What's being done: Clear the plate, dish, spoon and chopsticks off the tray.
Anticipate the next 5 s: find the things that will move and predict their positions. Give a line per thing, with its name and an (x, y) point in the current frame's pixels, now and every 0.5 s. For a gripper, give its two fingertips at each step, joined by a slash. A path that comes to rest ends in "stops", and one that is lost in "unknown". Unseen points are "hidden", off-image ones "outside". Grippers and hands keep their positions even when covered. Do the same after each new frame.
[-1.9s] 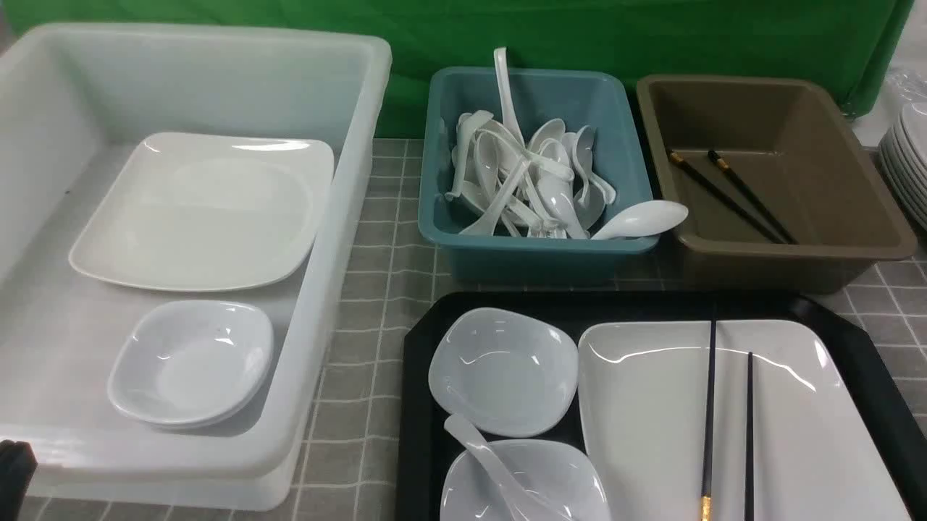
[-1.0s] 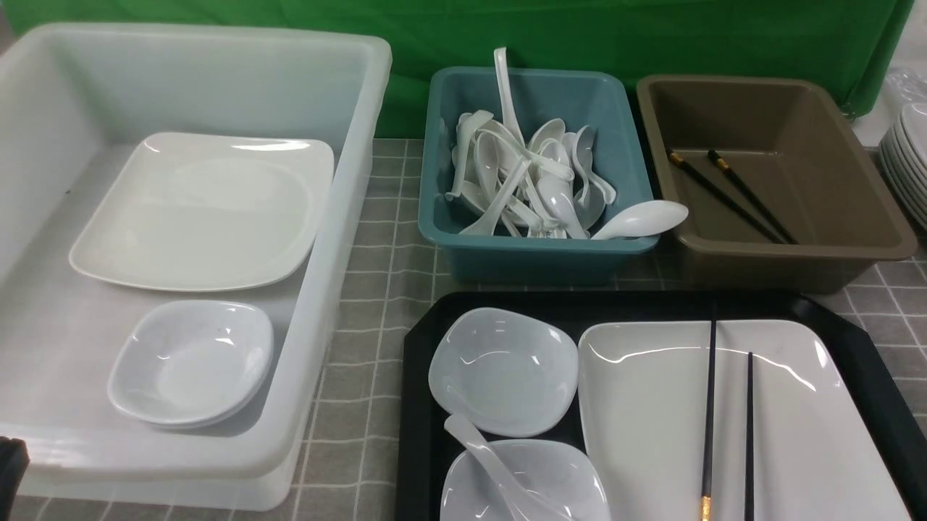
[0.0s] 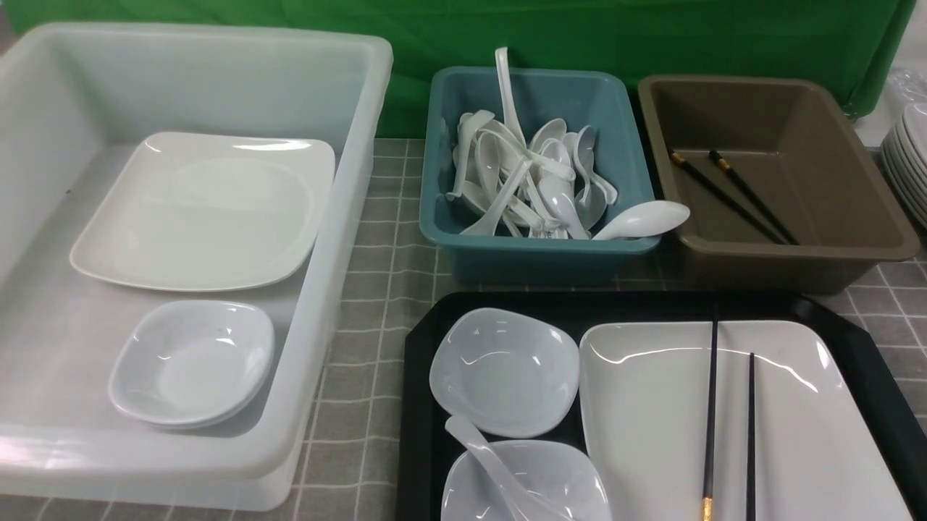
black chopstick with gold band: (710, 421) (710, 421) (710, 421) (712, 423) (721, 430) (723, 385) (773, 180) (774, 73) (747, 160) (758, 197) (772, 198)
black chopstick with gold band: (749, 460) (749, 460) (749, 460) (748, 461) (746, 466) (751, 430) (801, 246) (783, 112) (779, 173) (783, 198) (786, 198)
robot's left gripper: outside outside (131, 420)/(132, 420) (164, 426)/(164, 426) (162, 426)/(162, 426) (191, 376)/(192, 376) (426, 239)/(426, 239) (657, 243)/(657, 243) (551, 321)/(551, 321) (448, 394)/(448, 394) (467, 415)/(496, 458)
robot's right gripper: outside outside (790, 361)/(841, 365) (687, 388)/(759, 394) (701, 406)/(735, 408) (699, 395)/(715, 394) (784, 133)/(801, 134) (780, 46)/(793, 49) (748, 101)/(789, 107) (836, 128)/(839, 128) (903, 375)/(907, 374)

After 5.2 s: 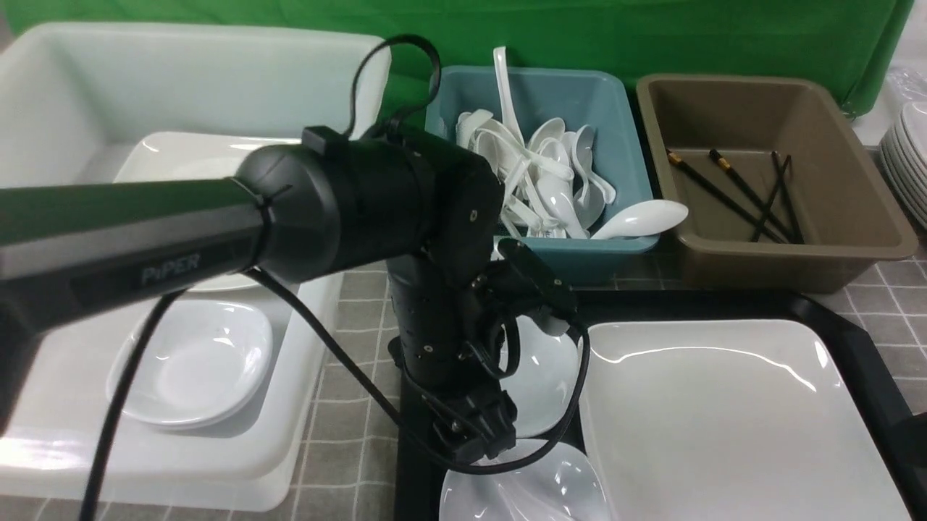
white soup spoon: (508, 483) (533, 483) (533, 479) (533, 478) (531, 478) (535, 454) (543, 416) (558, 170) (558, 149) (560, 184) (561, 198)
robot's left gripper: (454, 427)/(485, 475) (466, 431)/(489, 463) (480, 427)/(509, 431) (473, 426)/(523, 423) (482, 435)/(529, 431) (497, 432)/(517, 431) (528, 372)/(549, 371) (570, 81)/(591, 76) (492, 65)/(519, 57) (496, 170)/(509, 171) (483, 466)/(491, 471)
robot's right gripper: (920, 390)/(924, 389) (921, 372)/(925, 371) (921, 366)/(925, 365) (919, 365)/(926, 364) (918, 365)/outside (917, 366)/outside (915, 366)/outside (865, 219)/(876, 214) (856, 133)/(863, 130) (835, 189)/(841, 185) (846, 283)/(852, 281)

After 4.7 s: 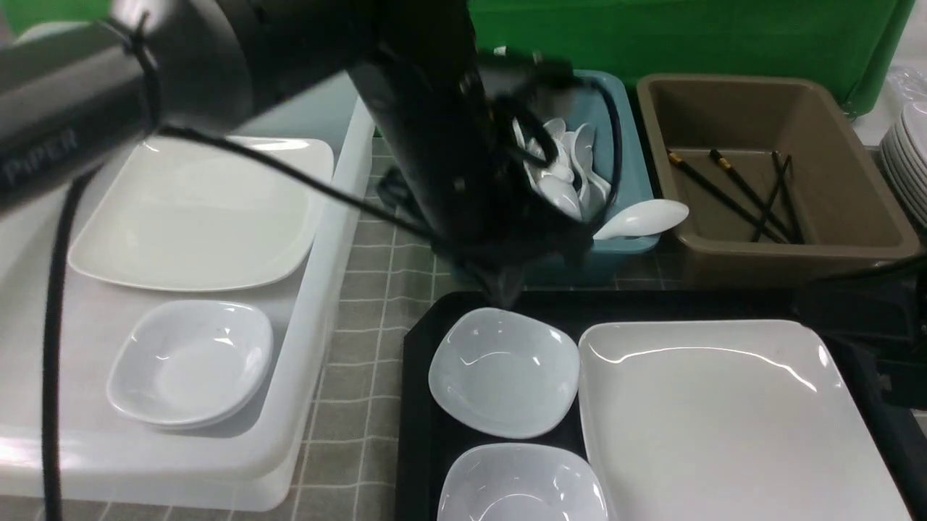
small white dish: (523, 509) (523, 509) (523, 509) (525, 498) (497, 433) (364, 220) (296, 272) (228, 325) (187, 356) stops
small white dish: (504, 373) (504, 373) (504, 373) (504, 373) (504, 373) (504, 373) (504, 373) (504, 373) (504, 373) (504, 373) (495, 341)
robot's left gripper: (526, 311)/(526, 311) (464, 460)/(492, 480) (460, 467)/(512, 505) (471, 509)/outside (493, 439)/(497, 441) (230, 191)/(235, 190) (98, 302)/(102, 300) (129, 342)/(163, 327) (217, 175)/(223, 173) (528, 421)/(539, 431) (512, 440)/(549, 490)
robot's right gripper: (840, 246)/(846, 243) (847, 283)/(853, 281) (839, 418)/(843, 416) (840, 421)/(843, 419) (846, 322)/(849, 319) (598, 324)/(601, 321) (351, 206)/(355, 203) (327, 228)/(332, 224) (691, 101)/(698, 96) (912, 341)/(919, 337) outside

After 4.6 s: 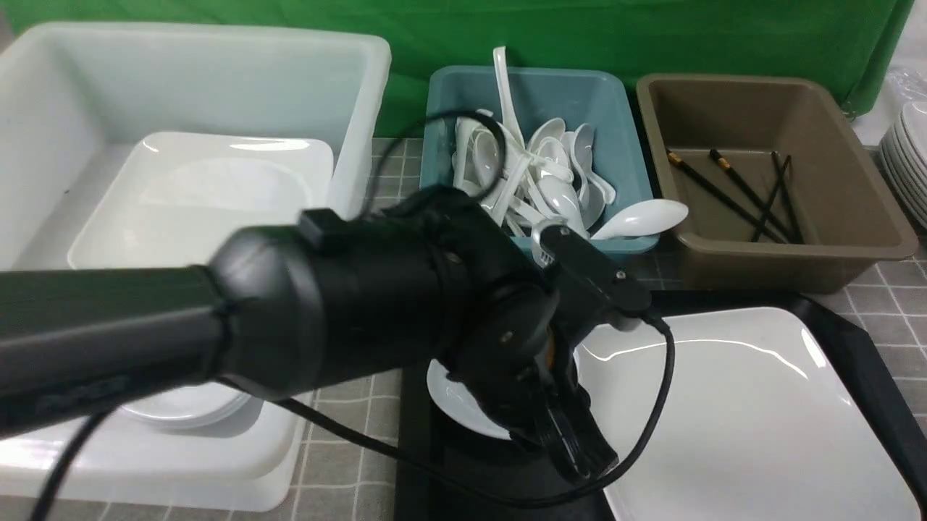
small white dish: (504, 373) (493, 333) (482, 293) (331, 232) (159, 241) (180, 335) (181, 346) stops
robot's left gripper: (535, 432)/(554, 452) (514, 432)/(550, 480) (541, 419)/(547, 426) (445, 157)/(449, 160) (224, 264)/(228, 265) (222, 323)/(243, 332) (204, 274)/(253, 286) (493, 359)/(494, 360) (571, 372)/(613, 388) (573, 372)/(622, 387) (590, 390)/(613, 395)
robot's right gripper: outside outside outside (831, 214)/(837, 211) (443, 147)/(447, 145) (390, 137)/(393, 135) (635, 46)/(639, 43) outside outside outside outside

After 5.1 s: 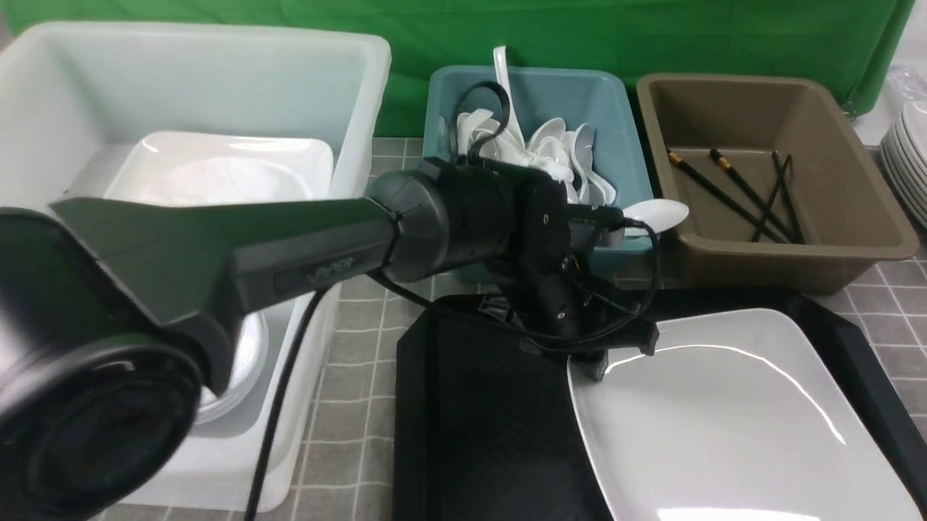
large white square plate: (740, 433) (687, 391) (634, 350) (429, 121) (193, 75) (152, 142) (172, 176) (196, 196) (207, 204) stops
robot's left gripper: (590, 387)/(612, 392) (600, 318)/(605, 319) (570, 225)/(573, 227) outside (6, 9)/(8, 6) (26, 153)/(28, 150) (67, 192)/(69, 189) (62, 222)/(79, 204) (70, 218)/(98, 191) outside (281, 141)/(282, 141)
robot's right gripper: outside (919, 330)/(923, 329) outside (794, 43)/(798, 42) (455, 11)/(459, 10) (373, 25)/(377, 24) (366, 8)/(370, 7) (363, 0)/outside (417, 81)/(421, 80) outside outside

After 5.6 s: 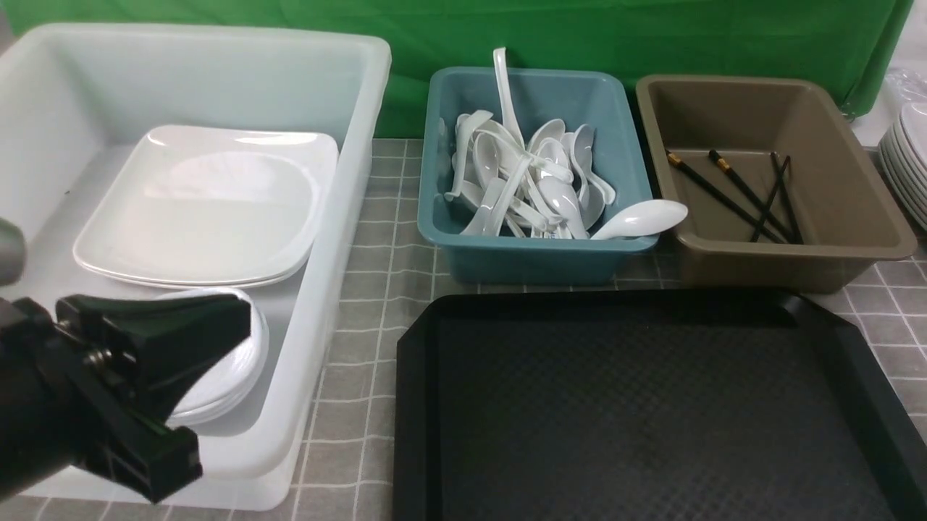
robot's left gripper: (255, 332)/(255, 333) (223, 259)/(224, 259) (217, 256)/(218, 257) (24, 381)/(24, 382) (9, 460)/(10, 460) stops

